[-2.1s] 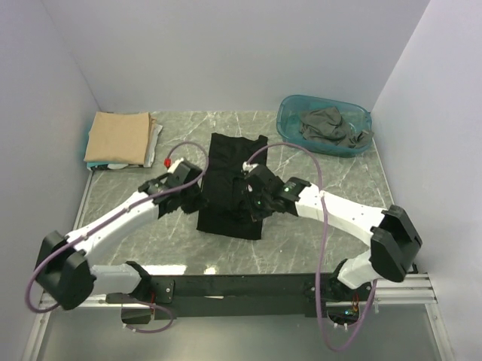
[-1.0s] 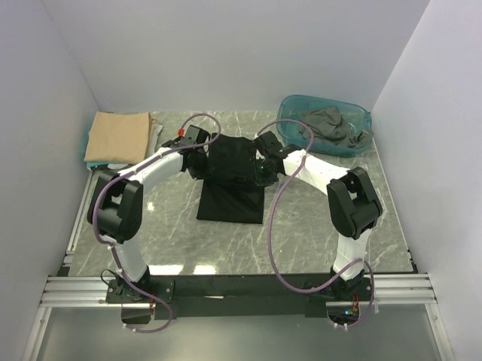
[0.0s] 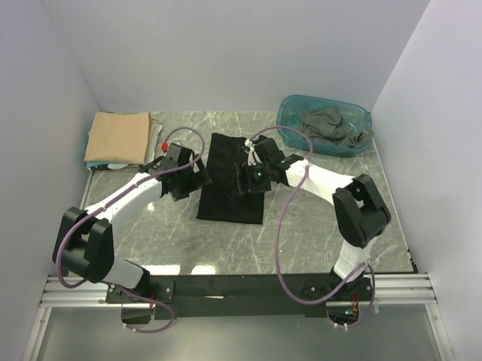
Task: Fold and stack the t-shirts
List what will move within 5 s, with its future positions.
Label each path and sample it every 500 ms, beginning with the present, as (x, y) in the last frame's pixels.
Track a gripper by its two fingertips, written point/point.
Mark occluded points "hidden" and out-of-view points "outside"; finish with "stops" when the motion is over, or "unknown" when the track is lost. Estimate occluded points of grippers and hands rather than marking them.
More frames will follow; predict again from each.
black t-shirt: (232, 180) (233, 178) (233, 178) (234, 178) (234, 178) (233, 189) (234, 192) (232, 187) (230, 182) (231, 180) (232, 178)
robot's left gripper: (189, 194)/(211, 183) (187, 205)/(209, 195) (191, 216)/(208, 208) (201, 213)/(202, 212) (202, 212)/(202, 212) (197, 230)/(197, 230) (196, 222)/(196, 222) (194, 185)/(194, 185) (194, 164)/(194, 164) (200, 154)/(200, 154) (203, 155)/(206, 153)
robot's right gripper: (232, 195)/(250, 193) (230, 187)/(247, 185) (241, 184)/(260, 182) (257, 217)/(276, 216) (258, 219)/(262, 219) (260, 237)/(260, 237) (267, 227)/(267, 227) (267, 195)/(267, 195) (265, 176)/(265, 176) (265, 169)/(265, 169) (263, 169)/(268, 170)

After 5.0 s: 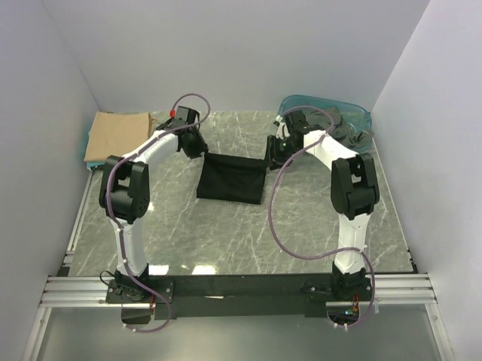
black t-shirt: (232, 178) (232, 177) (232, 176) (233, 175) (234, 175) (234, 174) (234, 174) (234, 175) (201, 163) (168, 150) (150, 143)
robot's left gripper: (201, 155)/(208, 152) (200, 161)/(219, 150) (214, 163)/(232, 153) (213, 159)/(229, 149) (199, 158)/(218, 148) (193, 169)/(214, 161) (205, 173)/(219, 170) (213, 172)/(213, 172) (186, 160)/(186, 161) (145, 130)/(145, 130) (139, 120)/(140, 120)
robot's right gripper: (262, 167)/(270, 169) (251, 168)/(265, 169) (242, 166)/(255, 169) (247, 163)/(262, 167) (267, 159)/(284, 161) (296, 176)/(319, 181) (316, 175)/(340, 183) (324, 176)/(348, 187) stops

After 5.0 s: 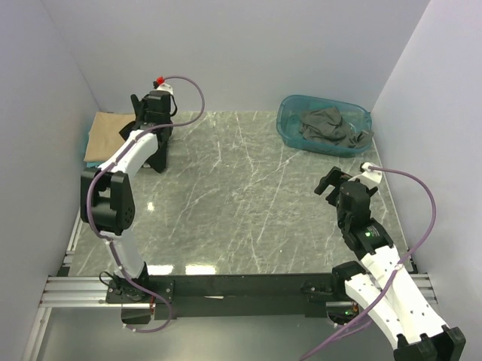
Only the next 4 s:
black t-shirt: (148, 142) (139, 129) (132, 130) (129, 135) (121, 135) (117, 135) stops
robot's left gripper: (139, 119)/(139, 119) (131, 103)/(131, 103) (120, 105)/(120, 105) (111, 112)/(111, 112) (98, 120)/(98, 120) (83, 116)/(108, 118) (80, 108)/(108, 105) (127, 105)/(154, 95) (171, 178)/(193, 169)
robot's right gripper: (323, 178)/(347, 190) (323, 179)/(346, 190) (323, 180)/(347, 191) (325, 178)/(349, 190) (326, 178)/(350, 189) (326, 178)/(350, 190) (325, 178)/(350, 189) (320, 179)/(344, 189) (313, 180)/(337, 188)

